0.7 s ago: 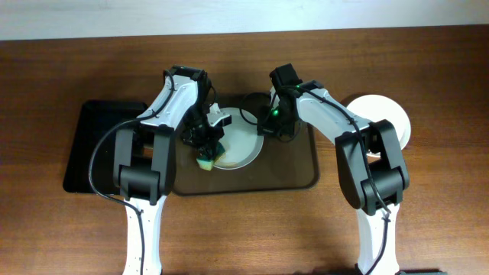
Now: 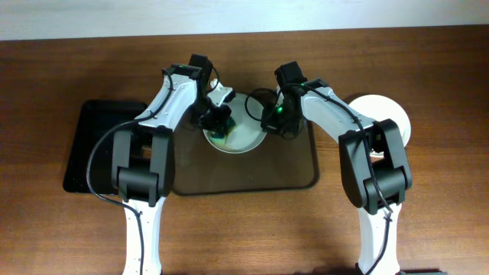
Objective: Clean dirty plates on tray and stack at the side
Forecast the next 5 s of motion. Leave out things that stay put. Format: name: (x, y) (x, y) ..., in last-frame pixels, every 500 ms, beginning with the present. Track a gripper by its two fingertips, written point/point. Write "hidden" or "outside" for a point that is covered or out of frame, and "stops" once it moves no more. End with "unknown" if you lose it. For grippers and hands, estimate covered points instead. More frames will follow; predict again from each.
white plate: (235, 124) (233, 127) (232, 130) (232, 134) (238, 134) (280, 127) (282, 106) (309, 124) (385, 112) (375, 125) (376, 125)
green and yellow sponge: (222, 132) (223, 131) (222, 132) (214, 143) (193, 103) (194, 100) (194, 100) (194, 100) (192, 100) (181, 93) (144, 103)
robot's left gripper: (227, 132)/(227, 132) (211, 117)/(211, 117) (227, 125)/(227, 125) (219, 145)/(219, 145) (198, 104)/(198, 104) (199, 100)/(199, 100) (198, 100)/(198, 100) (198, 100)/(198, 100) (196, 99)/(196, 99) (185, 97)/(185, 97) (147, 100)/(147, 100)
robot's right gripper: (265, 131)/(265, 131) (262, 131)/(262, 131) (262, 132)/(262, 132) (262, 132)/(262, 132) (269, 139)/(269, 139) (314, 118)/(314, 118) (305, 103)/(306, 103) (337, 121)/(337, 121) (420, 136)/(420, 136) (386, 138)/(401, 151) (371, 114)/(391, 124)

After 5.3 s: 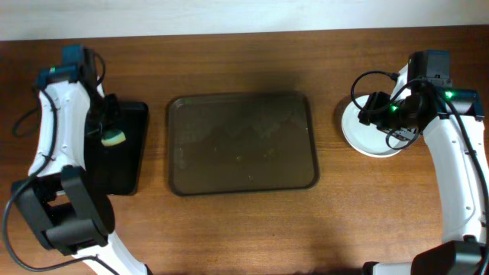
green and yellow sponge: (112, 133) (108, 146) (105, 157) stops
robot's left gripper: (113, 130)/(113, 130) (97, 149)/(130, 133) (97, 149)/(130, 133) (97, 149)/(130, 133) (97, 149)/(130, 133) (97, 149)/(130, 132) (97, 149)/(130, 132) (96, 109)/(142, 96) (92, 163)/(140, 157) (115, 175)/(158, 175) (115, 175)/(158, 175)
robot's right gripper: (360, 115)/(382, 125) (360, 117)/(381, 126) (372, 129)/(416, 140) (369, 135)/(420, 130) (347, 159)/(391, 152) (335, 170)/(374, 163) stops

